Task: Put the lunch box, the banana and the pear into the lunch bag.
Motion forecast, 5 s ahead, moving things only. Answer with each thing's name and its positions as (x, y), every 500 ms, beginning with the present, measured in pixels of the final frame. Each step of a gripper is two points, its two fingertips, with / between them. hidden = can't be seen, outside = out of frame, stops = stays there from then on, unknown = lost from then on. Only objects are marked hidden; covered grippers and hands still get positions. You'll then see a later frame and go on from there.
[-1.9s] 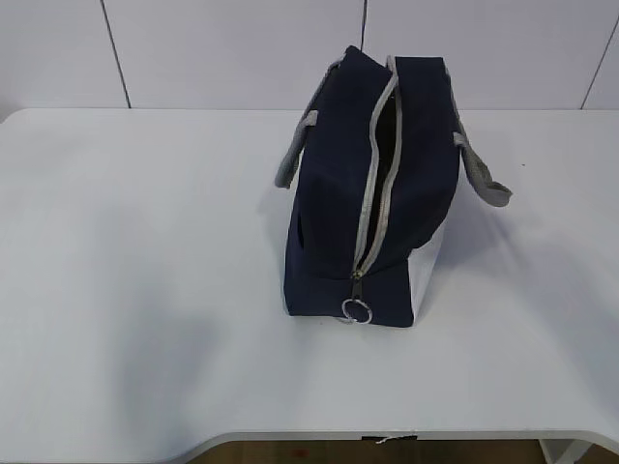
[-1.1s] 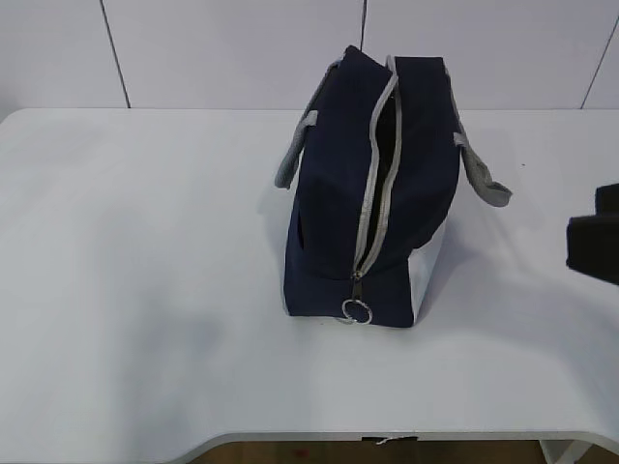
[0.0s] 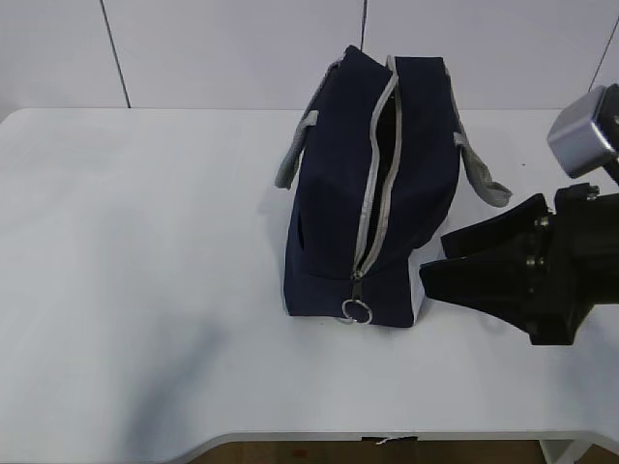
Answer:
robot's right gripper: (423, 277)/(442, 249) (394, 334)/(409, 310) (379, 350)/(389, 321) (378, 345)/(389, 314) (372, 338)/(383, 312) (364, 321)/(374, 299) (364, 329)/(371, 312) (363, 317)/(368, 308) (365, 314)/(366, 313) (369, 312)/(369, 311) (375, 302)/(375, 302)

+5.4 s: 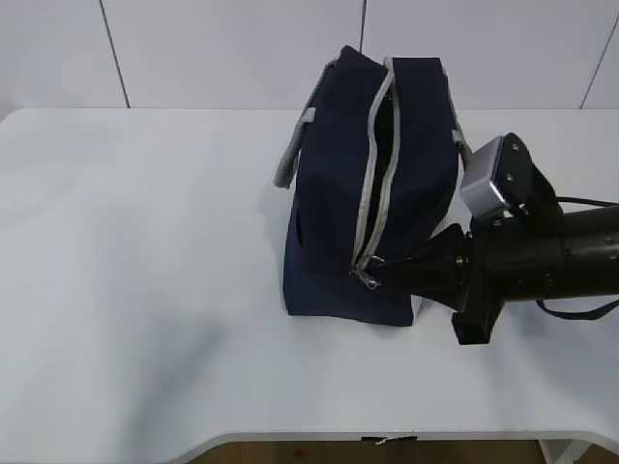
navy lunch bag: (368, 188) (372, 185) (373, 183) (371, 178) (366, 174) (363, 170) stops
robot's left gripper: outside outside outside outside outside outside (167, 56)/(184, 62) (189, 109)/(205, 116) (228, 176)/(244, 186) (273, 144)/(294, 157) (277, 150)/(299, 162)
robot's right gripper: (383, 271)/(383, 270) (390, 241)/(390, 241) (386, 222)/(387, 221) (384, 172)/(384, 171) (379, 120)/(379, 119) (383, 88)/(383, 87) (386, 83)/(386, 83) (387, 74)/(387, 73) (389, 62)/(390, 61) stops

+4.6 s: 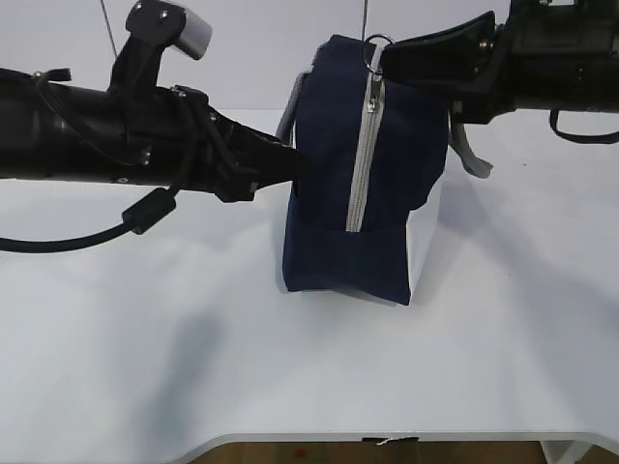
robot's left gripper: (276, 149)/(297, 161) (277, 150)/(299, 162) (290, 162)/(311, 172) (303, 149)/(323, 158) (309, 153)/(319, 157) (318, 157)/(318, 157) (323, 157)/(323, 157) (325, 157)/(325, 157) (331, 157)/(331, 157) (335, 162)/(336, 162) (336, 165)/(337, 165)
robot's right gripper: (389, 62)/(390, 61) (389, 61)/(390, 61) (389, 61)/(389, 61) (388, 61)/(388, 61) (388, 61)/(388, 61) (393, 65)/(393, 65) (385, 52)/(386, 52) (383, 31)/(384, 31) (388, 27)/(388, 27) (386, 25)/(387, 25) (387, 18)/(387, 18)

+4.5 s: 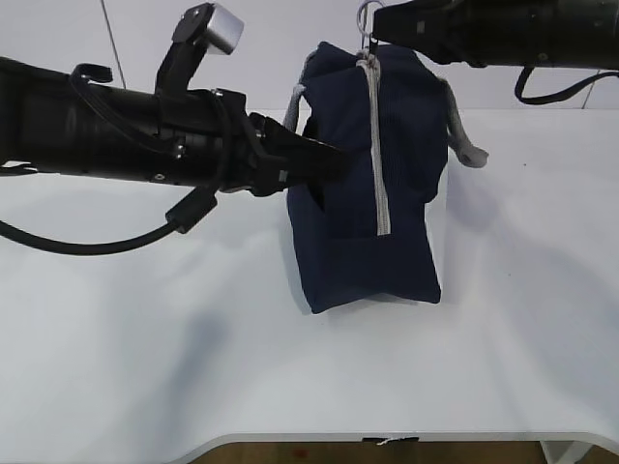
robot's right gripper: (386, 24)/(387, 24) (386, 20)/(387, 20) (379, 37)/(380, 37) (383, 21)/(383, 21) (390, 17)/(391, 17) (396, 17)/(397, 17) (402, 19)/(403, 19) (409, 21)/(409, 21) (402, 4)/(402, 4) (403, 11)/(404, 11) (397, 13)/(398, 13)

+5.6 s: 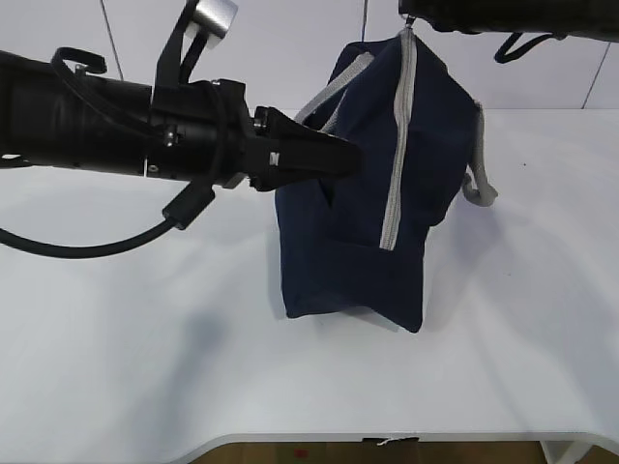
navy lunch bag: (374, 180) (375, 182) (368, 175) (358, 170) (348, 164) (343, 161) (340, 163) (334, 168) stops
robot's left gripper: (350, 166)/(350, 166) (347, 160)/(347, 160) (322, 148)/(322, 148) (294, 119)/(294, 119) (267, 105)/(267, 105) (245, 96)/(245, 96) (231, 104)/(232, 104) (212, 105)/(212, 105) (206, 117)/(207, 117) (214, 105)/(214, 106) (210, 40)/(228, 51)
robot's right gripper: (432, 1)/(432, 1) (430, 12)/(431, 12) (452, 21)/(452, 21) (462, 22)/(462, 22) (478, 46)/(479, 46) (498, 49)/(498, 49) (521, 71)/(522, 71) (525, 109)/(526, 109) (520, 125)/(521, 125) (512, 149)/(512, 149) (513, 150)/(513, 150)

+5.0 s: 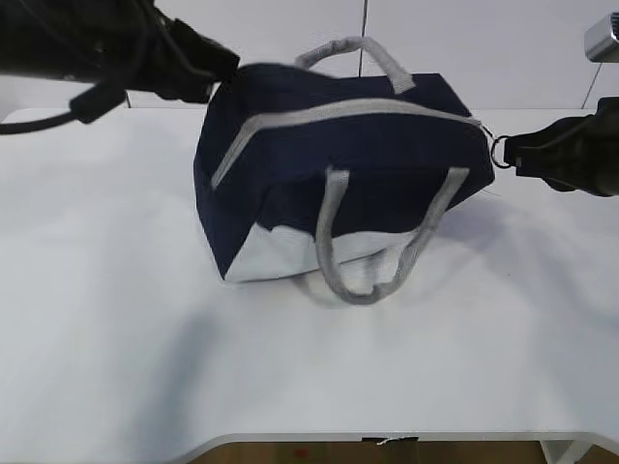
navy lunch bag: (335, 171) (334, 185) (333, 188) (333, 188) (333, 188) (333, 188) (333, 188) (333, 188) (333, 188) (332, 188) (329, 185)
robot's left gripper: (210, 40)/(228, 51) (253, 58)/(280, 90) (366, 106)/(387, 157) (414, 138)/(426, 194) (388, 164)/(397, 217) (411, 145)/(422, 192) (408, 156)/(419, 200) (394, 142)/(405, 182) (416, 156)/(431, 200) (427, 178)/(446, 232) (395, 156)/(412, 206)
robot's right gripper: (513, 150)/(513, 150) (507, 154)/(507, 154) (505, 154)/(506, 154) (503, 154)/(504, 154) (503, 154)/(504, 154) (503, 154)/(503, 154) (503, 154)/(503, 154) (503, 154)/(503, 154) (503, 154)/(503, 154) (502, 154)/(502, 154) (497, 153)/(498, 153)

